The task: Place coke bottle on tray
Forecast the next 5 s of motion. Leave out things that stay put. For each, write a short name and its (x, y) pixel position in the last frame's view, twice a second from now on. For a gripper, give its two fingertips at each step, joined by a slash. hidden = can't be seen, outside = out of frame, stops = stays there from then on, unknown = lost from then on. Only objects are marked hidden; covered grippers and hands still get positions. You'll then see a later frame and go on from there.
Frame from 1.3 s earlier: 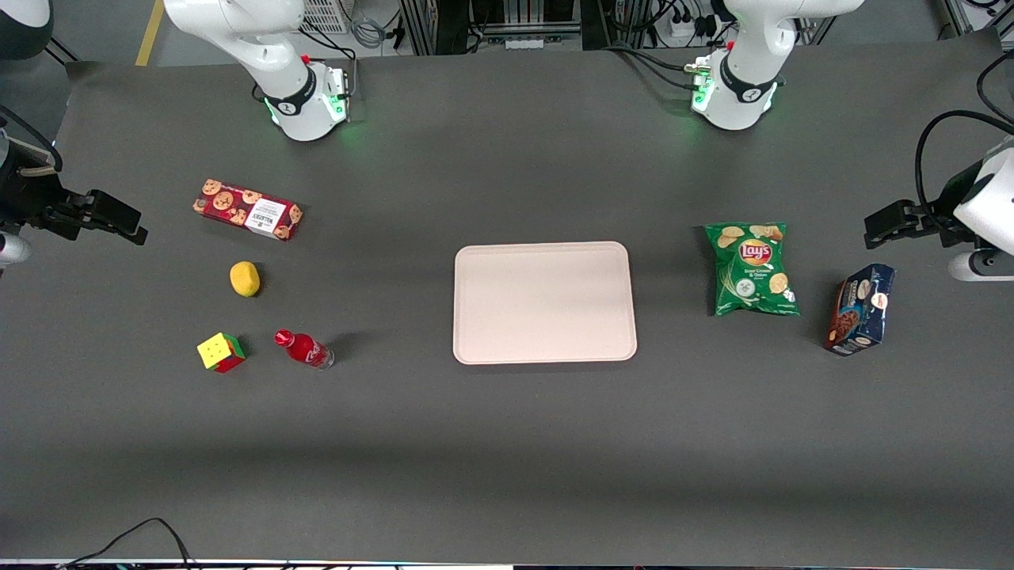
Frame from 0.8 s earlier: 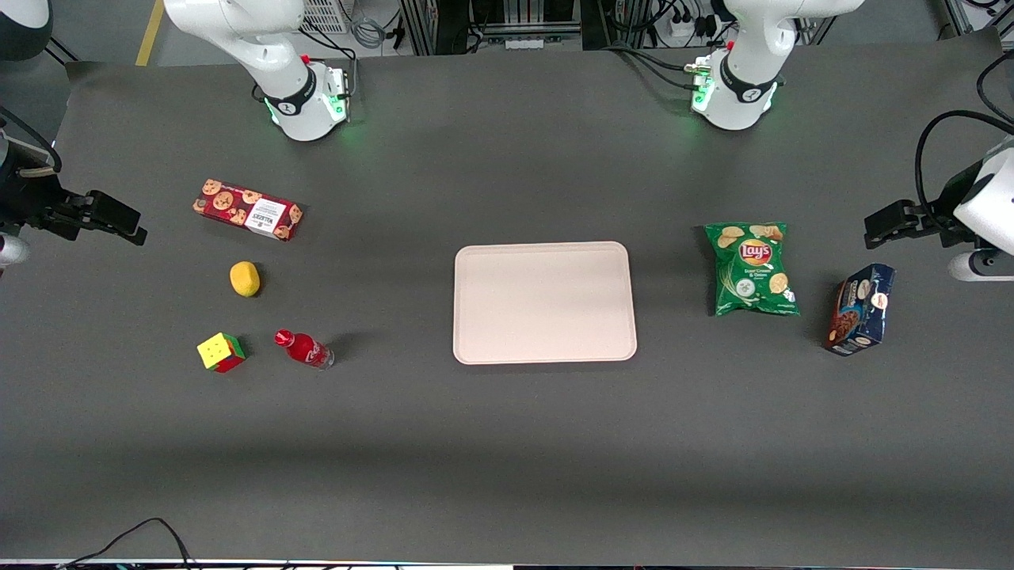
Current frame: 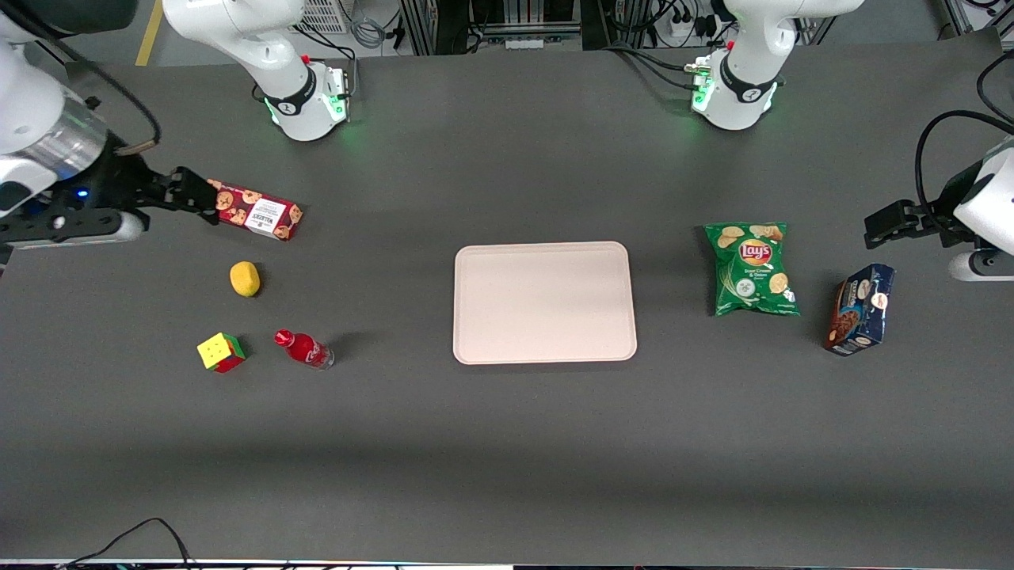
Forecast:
red coke bottle: (306, 350) (306, 350) (306, 350) (306, 350) (306, 350) (306, 350) (306, 350) (302, 351) (292, 347) (307, 320) (424, 281)
gripper: (149, 225)/(213, 220) (195, 249)/(254, 243) (245, 327)/(296, 318) (264, 351)/(311, 340) (270, 346)/(315, 334) (267, 346)/(312, 334) (281, 346)/(303, 340) (283, 348)/(302, 342) (253, 341)/(276, 334) (279, 313)/(303, 306) (406, 259)/(430, 255)

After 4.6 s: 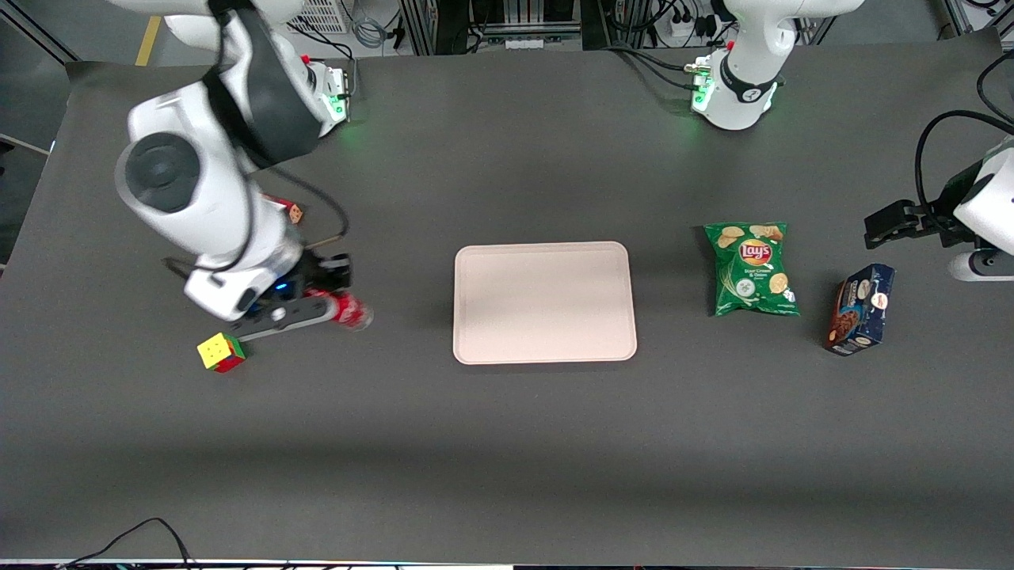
red coke bottle: (341, 309) (448, 276) (472, 298) stops
gripper: (316, 299)/(340, 293) (430, 256)/(454, 253) (465, 291)/(486, 289) (462, 299)/(482, 297) (462, 301)/(482, 299) (456, 302)/(489, 299) (451, 302)/(496, 298) (424, 287)/(479, 280) (232, 206)/(296, 206) (145, 221)/(202, 231) (72, 225)/(124, 245)

